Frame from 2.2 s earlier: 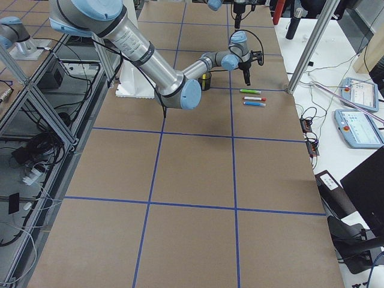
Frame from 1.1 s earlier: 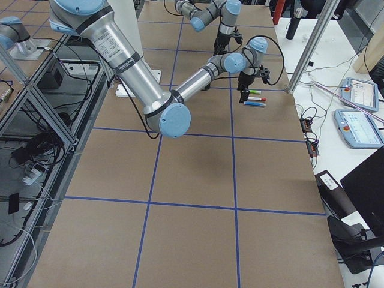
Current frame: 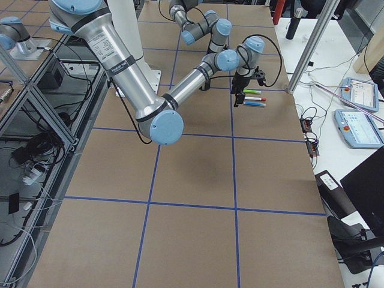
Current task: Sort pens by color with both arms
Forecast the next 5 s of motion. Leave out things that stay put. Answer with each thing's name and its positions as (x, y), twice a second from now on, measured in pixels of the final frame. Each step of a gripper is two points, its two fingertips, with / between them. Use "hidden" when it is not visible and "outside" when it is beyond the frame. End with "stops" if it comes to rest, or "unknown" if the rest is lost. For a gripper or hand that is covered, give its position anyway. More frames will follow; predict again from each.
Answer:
yellow marker pen: hidden hidden hidden hidden (227, 46) (236, 53) (255, 67) hidden hidden hidden hidden
robot's left gripper: (205, 73)/(206, 78) (204, 75)/(205, 77) (205, 72)/(205, 74) (208, 58)/(208, 59) (218, 42)/(218, 44) (238, 46)/(239, 47) (253, 59)/(254, 60) (254, 73)/(254, 74) (252, 75)/(253, 78) (249, 68)/(249, 74) (241, 39)/(239, 46)
robot's right gripper: (232, 95)/(235, 106) (232, 94)/(235, 106) (233, 94)/(236, 106) (233, 94)/(236, 106) (233, 94)/(236, 106) (233, 94)/(236, 106) (233, 95)/(236, 107) (233, 96)/(236, 107) (233, 96)/(236, 108) (240, 97)/(243, 109) (245, 121)/(251, 136)

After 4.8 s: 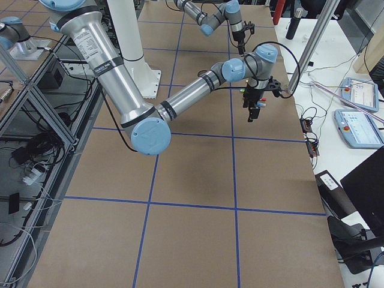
robot's left gripper: (244, 55)/(244, 61) (238, 18)/(235, 26) outside/(233, 0) outside outside stops
robot's right gripper: (244, 106)/(249, 120) (241, 143)/(248, 159) (230, 177)/(236, 199) (218, 190)/(220, 213) (221, 190)/(222, 213) (227, 189)/(227, 212) (228, 188)/(228, 210) (228, 187)/(229, 209) (230, 183)/(231, 205) stops

